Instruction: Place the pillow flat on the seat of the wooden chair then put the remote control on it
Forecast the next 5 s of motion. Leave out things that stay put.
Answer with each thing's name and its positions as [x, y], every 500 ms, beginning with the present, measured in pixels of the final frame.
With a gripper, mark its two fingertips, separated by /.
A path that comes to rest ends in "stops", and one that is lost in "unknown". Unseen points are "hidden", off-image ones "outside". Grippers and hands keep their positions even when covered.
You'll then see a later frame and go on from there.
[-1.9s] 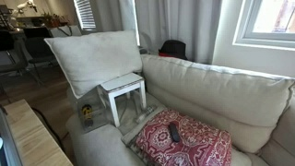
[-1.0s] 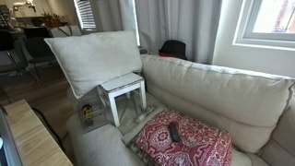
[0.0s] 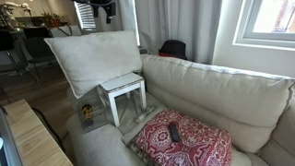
white pillow: [97, 60] [97, 60] [97, 60] [97, 60] [97, 60] [97, 61] [98, 63] [100, 67] [102, 71] [105, 71] [111, 74]
gripper: [108, 24]/[97, 18] [110, 26]/[98, 20] [106, 27]/[95, 21] [103, 33]/[94, 29] [104, 37]/[98, 34] [105, 38]/[103, 37] [109, 42]/[108, 42] [115, 53]/[114, 52] [115, 65]/[114, 64] [118, 67]/[115, 66] [120, 61]/[113, 59]

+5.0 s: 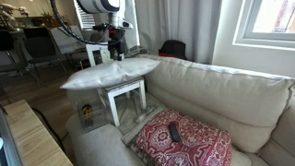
white pillow: [111, 74] [112, 81] stops
gripper: [120, 61]/[113, 59] [116, 43]/[109, 42] [116, 45]/[109, 45] [124, 49]/[117, 48] [147, 68]/[144, 64] [155, 90]/[156, 82] [155, 90]/[156, 82] [155, 101]/[161, 91] [162, 116]/[171, 106] [164, 127]/[175, 118] [168, 129]/[181, 123]

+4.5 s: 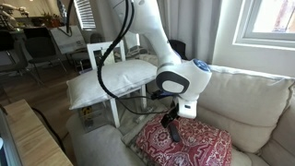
black remote control: [174, 132] [175, 132] [175, 132] [176, 130] [174, 119] [166, 106] [155, 96] [151, 87] [145, 71] [132, 60] [119, 60]
gripper: [165, 127]/[176, 119] [168, 129]/[181, 123] [170, 132]/[183, 128] [173, 132]/[181, 130] [170, 123]/[176, 121] [161, 105]/[165, 102] [147, 95]/[151, 93] [149, 93]/[152, 90] [146, 73]/[146, 71] [133, 63]/[131, 61] [120, 63]/[116, 61]

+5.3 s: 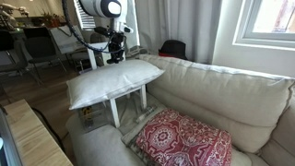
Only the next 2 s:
gripper: [117, 63]/[113, 61] [118, 62]/[115, 59] [119, 62]/[114, 57] [131, 55]/[125, 50] [146, 19]/[137, 14]

